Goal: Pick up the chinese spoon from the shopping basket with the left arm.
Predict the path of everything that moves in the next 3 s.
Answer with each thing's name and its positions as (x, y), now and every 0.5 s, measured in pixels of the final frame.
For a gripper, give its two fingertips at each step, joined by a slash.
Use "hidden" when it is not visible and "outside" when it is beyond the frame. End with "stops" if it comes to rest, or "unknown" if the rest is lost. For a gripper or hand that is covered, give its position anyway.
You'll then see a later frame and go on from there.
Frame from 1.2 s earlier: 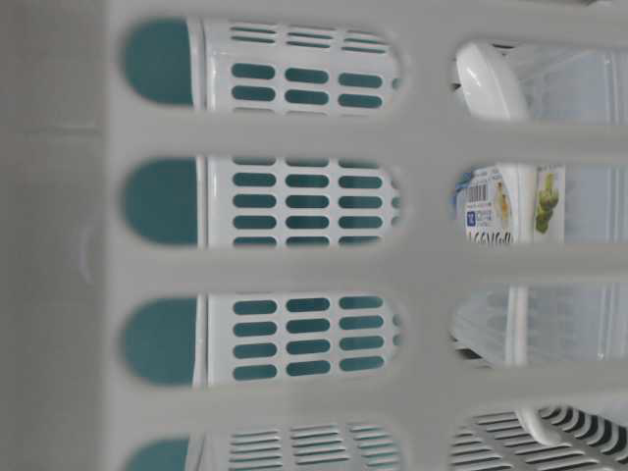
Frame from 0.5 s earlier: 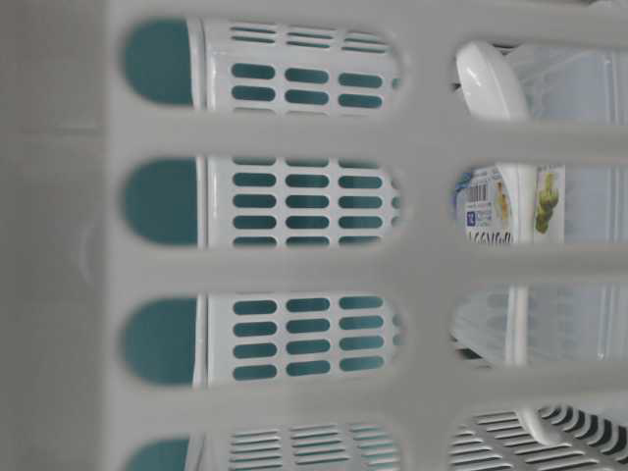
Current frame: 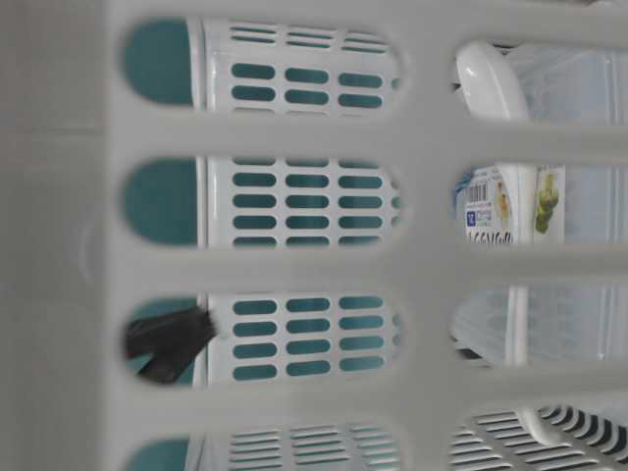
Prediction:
black robot gripper: (217, 327)/(206, 310) (346, 286)/(313, 278) (566, 286)/(508, 265) (548, 272)/(525, 263) outside outside outside

